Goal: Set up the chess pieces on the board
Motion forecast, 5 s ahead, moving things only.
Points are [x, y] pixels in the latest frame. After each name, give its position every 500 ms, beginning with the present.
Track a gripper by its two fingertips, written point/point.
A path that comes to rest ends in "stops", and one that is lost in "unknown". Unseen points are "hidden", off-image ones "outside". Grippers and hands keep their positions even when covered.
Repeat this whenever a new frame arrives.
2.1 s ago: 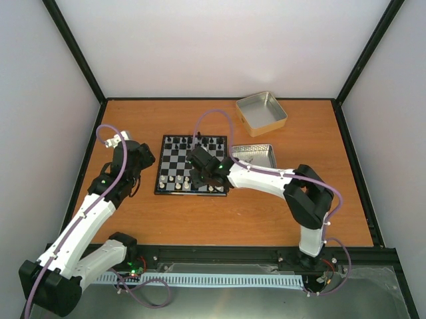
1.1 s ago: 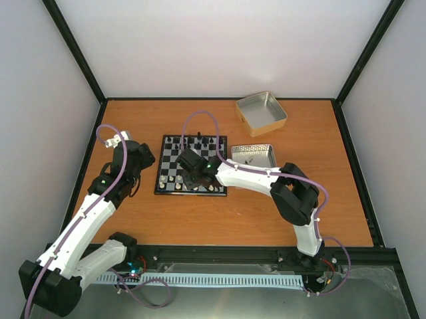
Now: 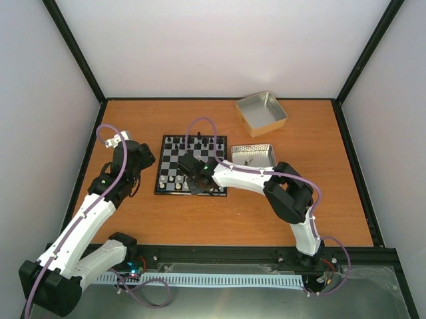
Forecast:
tall white chess piece: [249, 161] [249, 161] [249, 161] hidden hidden hidden hidden hidden [202, 161] [201, 164] [199, 171]
left gripper: [152, 163]/[146, 154] [152, 163]/[146, 154] [152, 163]/[146, 154] [153, 163]/[148, 154] [154, 163]/[149, 154] [154, 163]/[149, 154] [154, 163]/[149, 154] [173, 161]/[170, 153] [194, 158]/[193, 153] [202, 161]/[202, 157] [199, 168]/[199, 164]
right gripper: [193, 183]/[196, 179] [193, 183]/[196, 179] [192, 182]/[198, 177] [242, 167]/[244, 161] [244, 164]/[248, 158] [245, 165]/[250, 159] [246, 164]/[250, 159] [229, 165]/[231, 161] [211, 166]/[212, 162] [205, 168]/[206, 163] [211, 170]/[211, 164]

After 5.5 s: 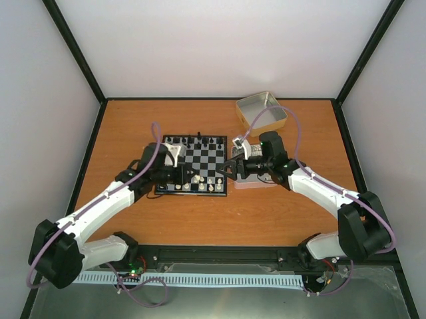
pink metal tin: [254, 166] [254, 166] [254, 166] [254, 166] [254, 166] [254, 166] [254, 166] [254, 169] [257, 180] stops
white chess knight: [269, 178] [269, 178] [269, 178] [269, 178] [269, 178] [269, 178] hidden hidden hidden [272, 193] [272, 193]
left gripper: [197, 175]/[197, 171] [194, 185]/[194, 181] [194, 187]/[195, 182] [194, 185]/[195, 180] [194, 184]/[195, 177] [192, 176]/[193, 166] [182, 171]/[182, 161] [175, 173]/[174, 162] [178, 172]/[177, 162] [175, 150]/[172, 140] [170, 133]/[167, 123]
right gripper: [216, 171]/[216, 165] [221, 167]/[222, 161] [223, 166]/[223, 160] [226, 165]/[226, 159] [229, 163]/[229, 158] [242, 164]/[243, 156] [252, 178]/[252, 168] [252, 184]/[250, 175] [258, 195]/[256, 187] [256, 186]/[256, 177] [254, 188]/[254, 179]

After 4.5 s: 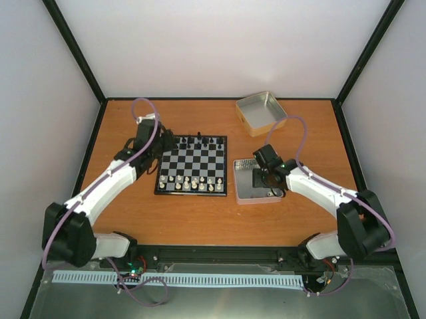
left gripper: [174, 148]/[172, 138] [170, 132]/[167, 123] [173, 129]/[170, 119] [174, 128]/[170, 118] [173, 124]/[169, 115] [171, 122]/[168, 112] [169, 121]/[166, 111] [169, 122]/[165, 112] [169, 124]/[166, 114] [170, 126]/[166, 116] [170, 127]/[167, 117]
right gripper: [256, 185]/[256, 176] [254, 189]/[254, 180] [253, 192]/[252, 184] [246, 186]/[245, 178] [250, 168]/[259, 167] [249, 166]/[256, 163] [247, 164]/[255, 161] [249, 163]/[257, 160] [254, 165]/[263, 163] [260, 187]/[270, 187] [262, 186]/[271, 186]

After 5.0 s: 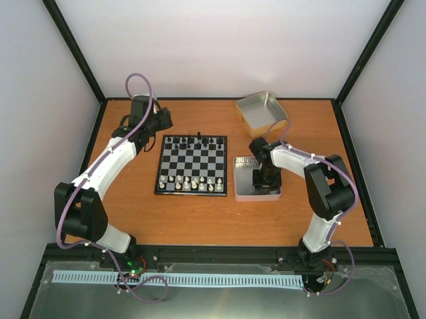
white chess knight: hidden hidden [267, 178] [266, 178] [264, 177] [263, 177] [262, 177] [263, 179] [243, 172] [214, 162] [201, 163]
left gripper: [170, 127]/[167, 117] [170, 126]/[167, 116] [170, 126]/[167, 116] [170, 126]/[167, 116] [170, 126]/[167, 116] [170, 126]/[167, 116] [170, 126]/[167, 116] [170, 127]/[167, 117] [180, 138]/[179, 130] [194, 153]/[196, 146] [200, 164]/[204, 157]
right gripper: [262, 186]/[271, 186] [261, 181]/[271, 181] [260, 176]/[270, 177] [260, 174]/[270, 175] [260, 173]/[270, 174] [260, 173]/[269, 175] [260, 176]/[268, 177] [261, 177]/[267, 178] [241, 173]/[245, 172] [213, 166]/[216, 163] [200, 167]/[203, 163]

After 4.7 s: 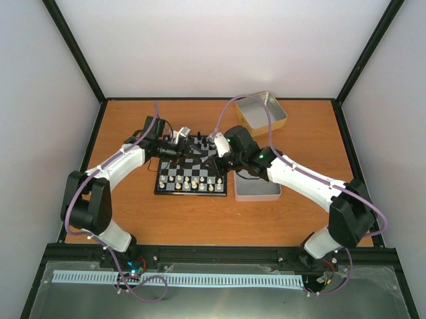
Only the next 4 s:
white chess knight: [204, 159] [200, 163] hidden [195, 169] [185, 170] hidden hidden hidden [170, 185]
left gripper: [199, 158]/[202, 152] [201, 166]/[205, 159] [202, 167]/[204, 162] [194, 168]/[195, 165] [180, 175]/[180, 172] [170, 186]/[171, 181] [170, 186]/[170, 181] [170, 183]/[171, 177] [172, 173]/[172, 164]
right gripper: [204, 164]/[206, 159] [200, 168]/[203, 163] [201, 169]/[204, 163] [206, 171]/[208, 163] [214, 172]/[213, 163] [218, 172]/[217, 164] [220, 173]/[219, 164] [222, 173]/[222, 164] [230, 173]/[229, 164]

